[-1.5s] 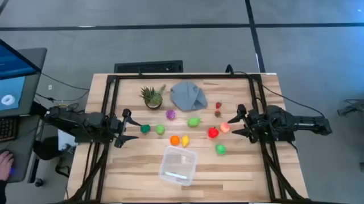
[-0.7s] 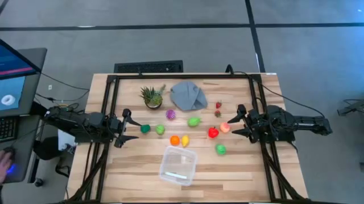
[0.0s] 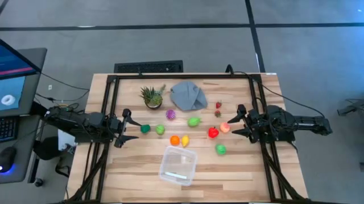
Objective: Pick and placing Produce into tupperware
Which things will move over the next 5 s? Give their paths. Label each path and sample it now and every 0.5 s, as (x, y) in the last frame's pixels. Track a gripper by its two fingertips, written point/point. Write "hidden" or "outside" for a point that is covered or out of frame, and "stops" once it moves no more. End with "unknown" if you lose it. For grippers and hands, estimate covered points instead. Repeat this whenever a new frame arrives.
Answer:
robot's left gripper: (142, 126)/(139, 137) (142, 126)/(139, 137) (142, 126)/(139, 137) (142, 126)/(139, 137) (139, 122)/(136, 133) (137, 116)/(132, 123) (135, 106)/(131, 111) (135, 103)/(135, 108) (138, 107)/(136, 112) (144, 122)/(144, 129) (134, 121)/(136, 129)
robot's right gripper: (232, 132)/(227, 123) (232, 132)/(228, 123) (232, 132)/(228, 123) (232, 132)/(227, 123) (232, 132)/(228, 122) (252, 121)/(243, 113) (272, 117)/(260, 108) (254, 113)/(245, 105) (251, 107)/(244, 100) (241, 105)/(236, 99) (235, 100)/(232, 92)

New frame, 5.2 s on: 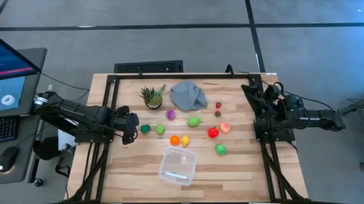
robot's left gripper: (134, 122)/(136, 131) (136, 119)/(139, 127) (139, 123)/(141, 131) (138, 119)/(141, 127) (141, 121)/(144, 128) (143, 121)/(147, 132) (145, 123)/(148, 134) (145, 124)/(148, 134) (146, 126)/(148, 133) (146, 125)/(149, 132) (148, 123)/(151, 130)
robot's right gripper: (244, 93)/(241, 85) (223, 103)/(227, 94) (227, 112)/(231, 103) (233, 126)/(234, 115) (234, 129)/(237, 119) stops

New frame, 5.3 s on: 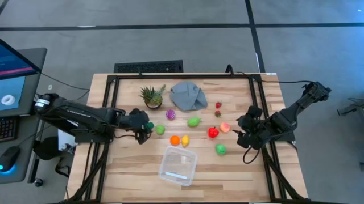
dark green toy pepper: (148, 126) (152, 133) (156, 139) (163, 147) (171, 155) (173, 154) (176, 155) (175, 158) (175, 161) stops
robot's left gripper: (150, 124)/(153, 131) (155, 132)/(156, 140) (159, 136)/(159, 144) (165, 145)/(165, 153) (176, 154)/(175, 162) (176, 151)/(177, 159) (180, 154)/(180, 163) (175, 154)/(176, 163) (178, 152)/(179, 163) (171, 145)/(172, 156) (144, 121)/(149, 131)
robot's right gripper: (233, 130)/(237, 120) (233, 130)/(237, 120) (232, 130)/(236, 120) (231, 131)/(235, 121) (232, 134)/(235, 124) (233, 141)/(236, 130) (235, 142)/(237, 131) (236, 143)/(237, 132) (236, 141)/(238, 131) (235, 146)/(237, 137) (226, 154)/(229, 144)

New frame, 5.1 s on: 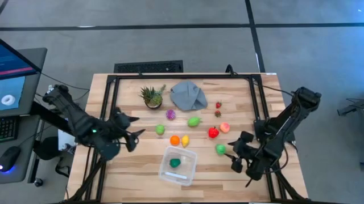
bright green toy pepper: (221, 149) (221, 149) (221, 149) (221, 149) (221, 149) (220, 150) (220, 150) (220, 150) (220, 150) (220, 152) (214, 154)
robot's left gripper: (139, 118)/(145, 129) (132, 121)/(138, 131) (128, 123)/(132, 132) stops
robot's right gripper: (225, 153)/(228, 144) (224, 155)/(227, 145) (222, 154)/(225, 144) (220, 154)/(223, 142) (218, 156)/(221, 144) (217, 156)/(220, 146) (216, 155)/(219, 145) (217, 153)/(219, 145) (217, 155)/(220, 147) (216, 155)/(219, 147) (210, 159)/(212, 152)

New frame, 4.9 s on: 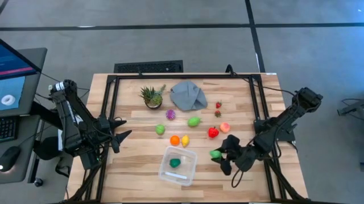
bright green toy pepper: (216, 154) (208, 156) (196, 160) (184, 164) (182, 161) (181, 160) (179, 167) (178, 165) (185, 169) (184, 173) (183, 176)
robot's left gripper: (127, 121)/(132, 130) (126, 123)/(131, 132) (126, 124)/(130, 134) (128, 128)/(132, 137) (130, 128)/(133, 137) (129, 128)/(132, 138) (129, 127)/(132, 138) (130, 126)/(134, 137) (131, 124)/(135, 135) (134, 120)/(139, 131) (141, 128)/(144, 138)
robot's right gripper: (211, 159)/(214, 151) (204, 161)/(206, 153) (191, 167)/(192, 159) (180, 170)/(180, 161) (180, 169)/(179, 160) (180, 164)/(181, 155) (176, 172)/(177, 163) (177, 170)/(178, 160) (176, 171)/(177, 159) (176, 153)/(178, 140) (181, 148)/(183, 134)

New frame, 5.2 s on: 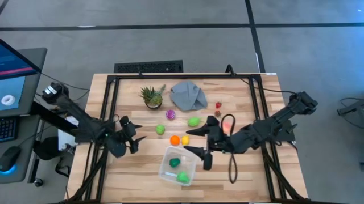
robot's left gripper: (142, 126)/(146, 136) (151, 123)/(153, 133) (157, 124)/(158, 134) (163, 123)/(164, 133) stops
robot's right gripper: (185, 146)/(187, 132) (199, 141)/(203, 126) (214, 140)/(220, 125) (221, 143)/(228, 129) (223, 143)/(230, 129) (223, 144)/(230, 129) (223, 144)/(230, 130) (223, 144)/(230, 130) (223, 144)/(230, 130) (225, 147)/(231, 133) (225, 148)/(231, 133)

